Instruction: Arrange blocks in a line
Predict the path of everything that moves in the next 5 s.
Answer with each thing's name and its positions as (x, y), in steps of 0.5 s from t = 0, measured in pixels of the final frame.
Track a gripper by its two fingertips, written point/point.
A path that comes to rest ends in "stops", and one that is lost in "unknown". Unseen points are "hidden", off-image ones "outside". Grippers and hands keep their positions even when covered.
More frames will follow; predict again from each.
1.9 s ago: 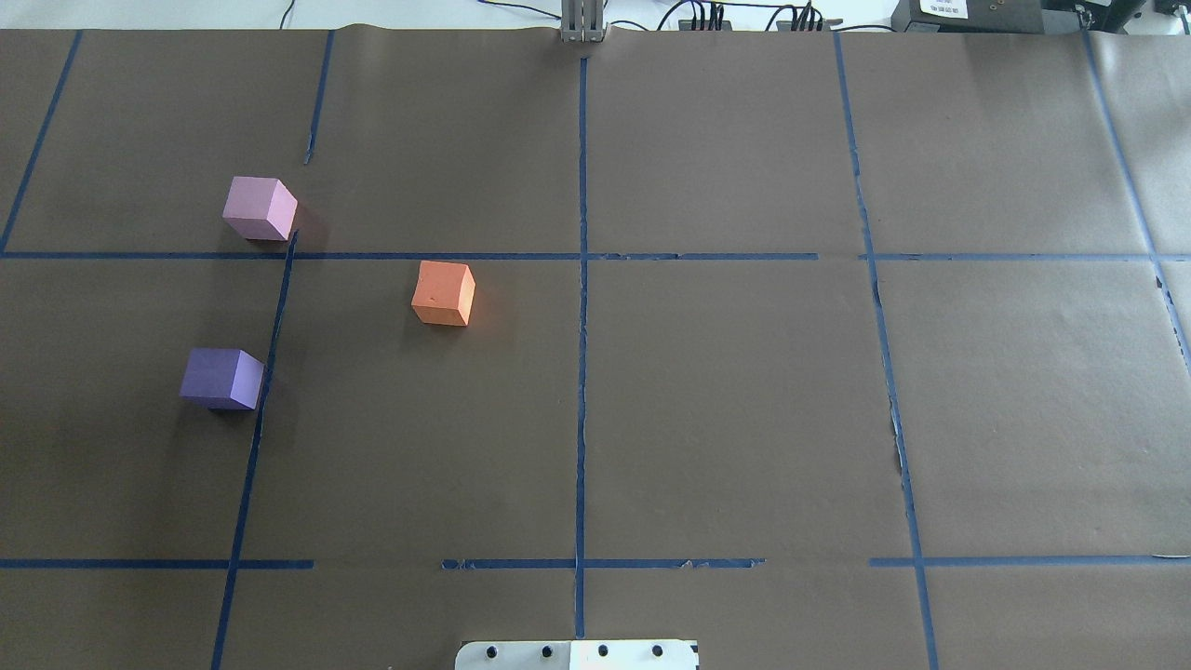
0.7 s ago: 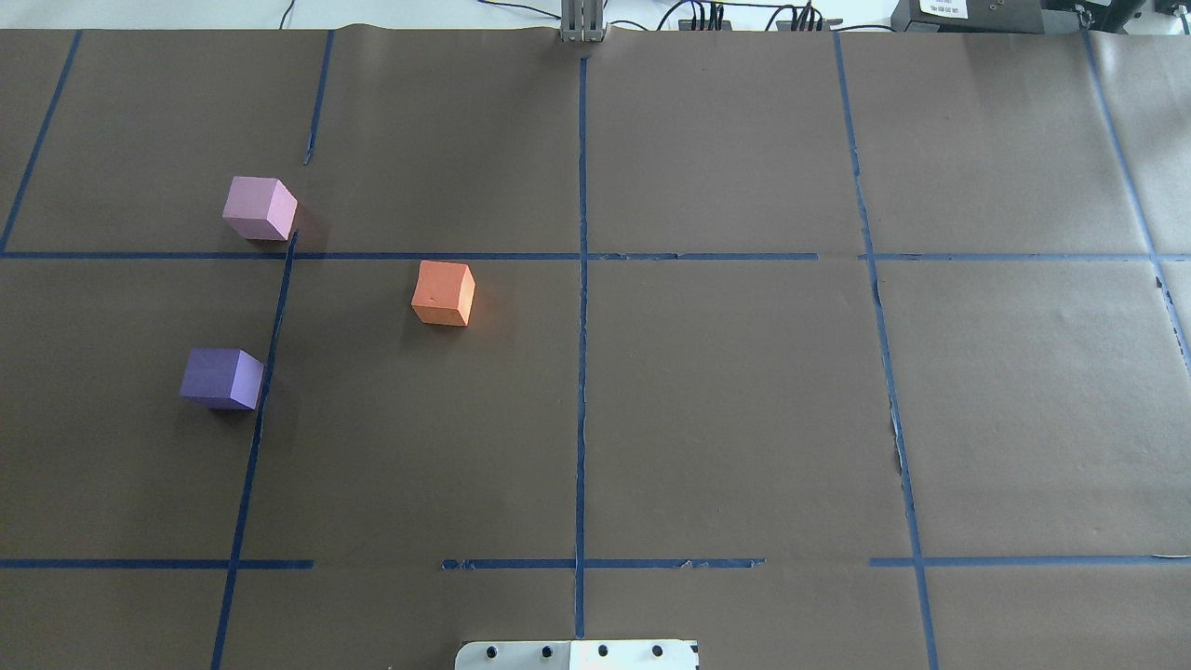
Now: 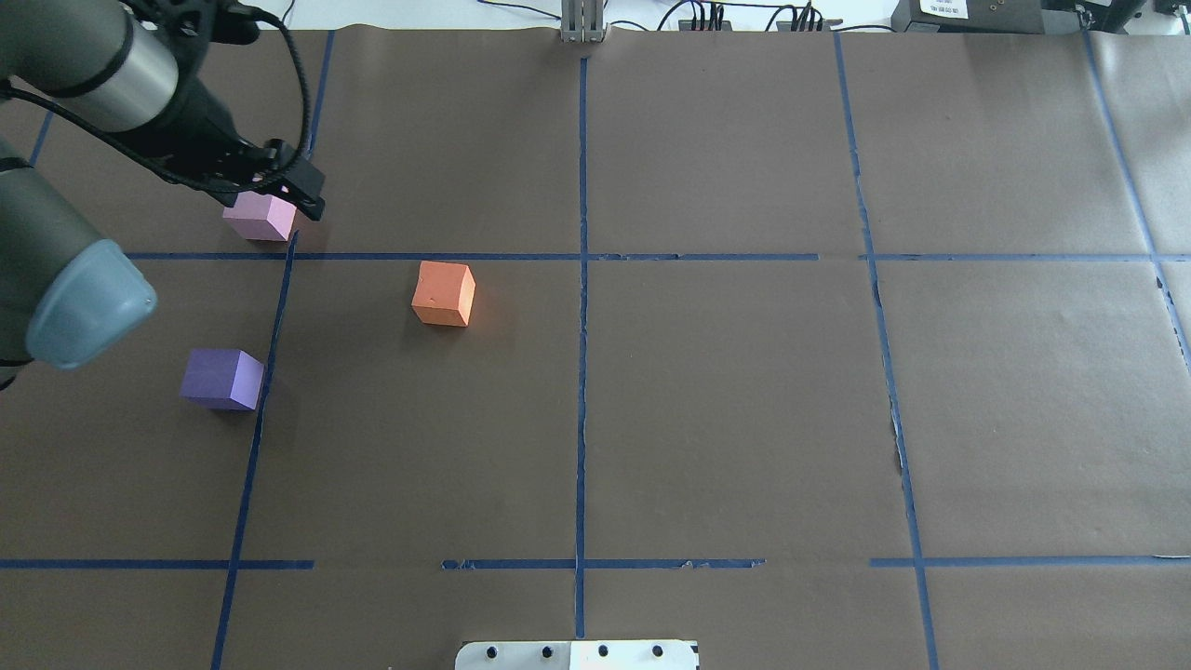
orange block: (443, 292) (443, 292) (443, 292) (443, 292) (443, 292) (443, 292) (442, 292) (419, 274) (319, 247) (260, 259) (241, 273)
robot's left gripper: (234, 198)/(311, 211) (347, 255)/(425, 261) (389, 279)/(460, 283) (396, 280)/(464, 283) (406, 288)/(473, 290) (409, 294)/(474, 297) (421, 295)/(470, 297) (413, 274)/(456, 275) (305, 240)/(353, 242) (238, 262)/(280, 266) (228, 275)/(268, 278)

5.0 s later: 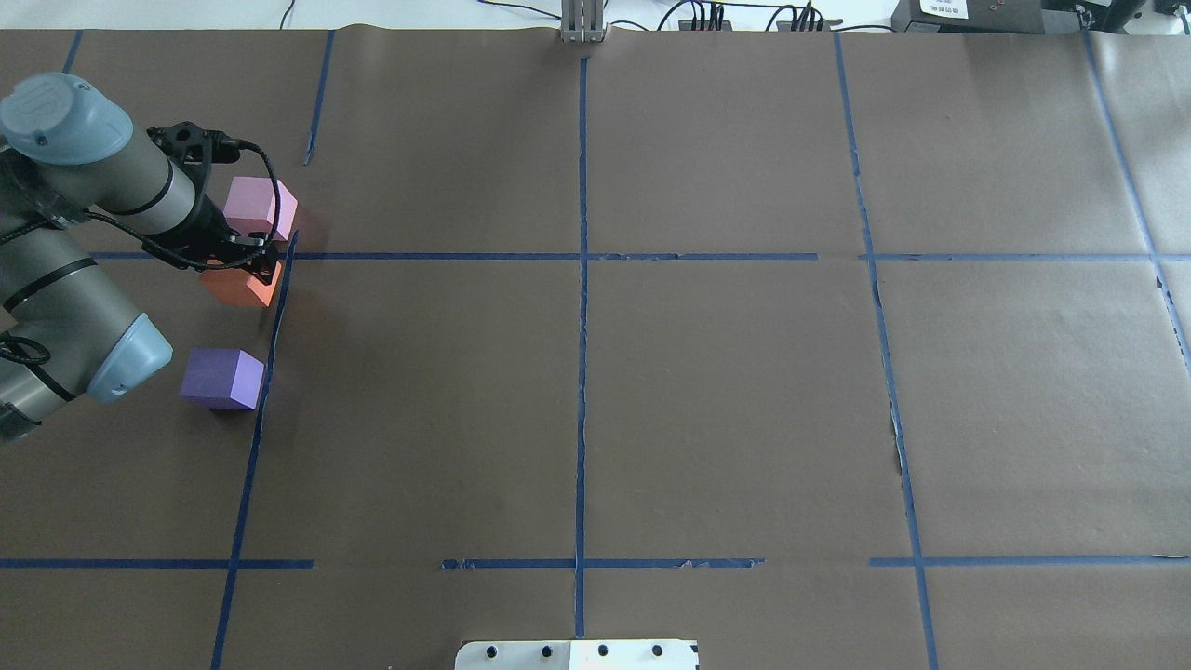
robot's left gripper: (228, 276)/(268, 279) (224, 280)/(263, 282) (220, 283)/(259, 284) (212, 283)/(265, 285) (204, 277)/(271, 279) (146, 195)/(220, 200) outside/(31, 122) outside outside outside outside

